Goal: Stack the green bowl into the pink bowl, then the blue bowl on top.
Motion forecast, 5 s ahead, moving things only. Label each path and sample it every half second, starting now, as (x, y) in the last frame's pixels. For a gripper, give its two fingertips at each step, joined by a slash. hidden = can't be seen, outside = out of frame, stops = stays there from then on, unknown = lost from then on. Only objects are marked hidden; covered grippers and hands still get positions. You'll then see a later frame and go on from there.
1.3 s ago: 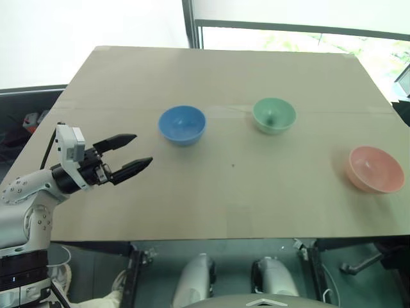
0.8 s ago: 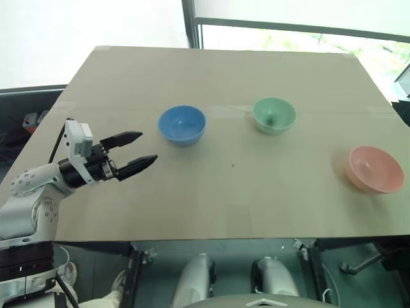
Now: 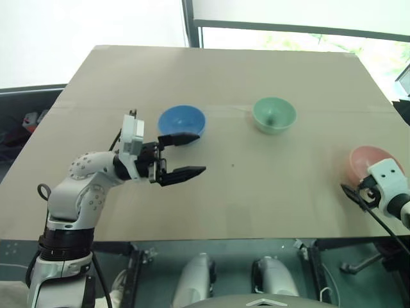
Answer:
pink bowl: (375, 169) (330, 162) (276, 158) (253, 154) (248, 151) (244, 151) (243, 151) (246, 152) (248, 153) (251, 152) (252, 151)
green bowl: (274, 116) (274, 116) (274, 116) (274, 116) (261, 112) (248, 108) (247, 105) (254, 93) (250, 138) (252, 149) (253, 149)
blue bowl: (182, 125) (182, 125) (182, 125) (182, 125) (177, 126) (172, 127) (171, 127) (174, 127) (177, 126) (181, 125) (203, 121)
left gripper: (200, 137)/(206, 167) (201, 143)/(207, 173) (198, 146)/(206, 175) (198, 146)/(207, 174) (195, 147)/(205, 176) (190, 149)/(202, 178) (190, 148)/(202, 177) (190, 150)/(203, 179) (189, 134)/(205, 158) (183, 130)/(199, 146) (202, 130)/(215, 143)
right gripper: (363, 179)/(340, 184) (321, 173)/(305, 179) (267, 169)/(256, 183) (276, 134)/(266, 155) (282, 113)/(275, 131) (264, 113)/(263, 127) (255, 115)/(255, 124) (256, 115)/(255, 120) (258, 132)/(256, 156) (268, 123)/(259, 150) (294, 125)/(279, 149)

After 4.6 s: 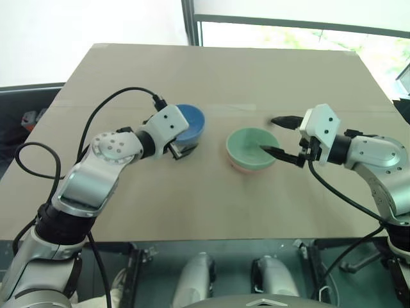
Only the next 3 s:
blue bowl: (182, 124) (209, 120) (236, 115) (254, 144) stops
left gripper: (181, 130)/(198, 144) (207, 130)/(219, 143) (232, 129)/(241, 142) (251, 135)/(251, 154) (221, 142)/(226, 161) (191, 149)/(201, 168) (172, 150)/(184, 171)
right gripper: (270, 120)/(259, 146) (299, 126)/(283, 150) (329, 131)/(307, 153) (350, 140)/(326, 161) (362, 154)/(339, 174) (373, 168)/(352, 187) (386, 173)/(365, 191)

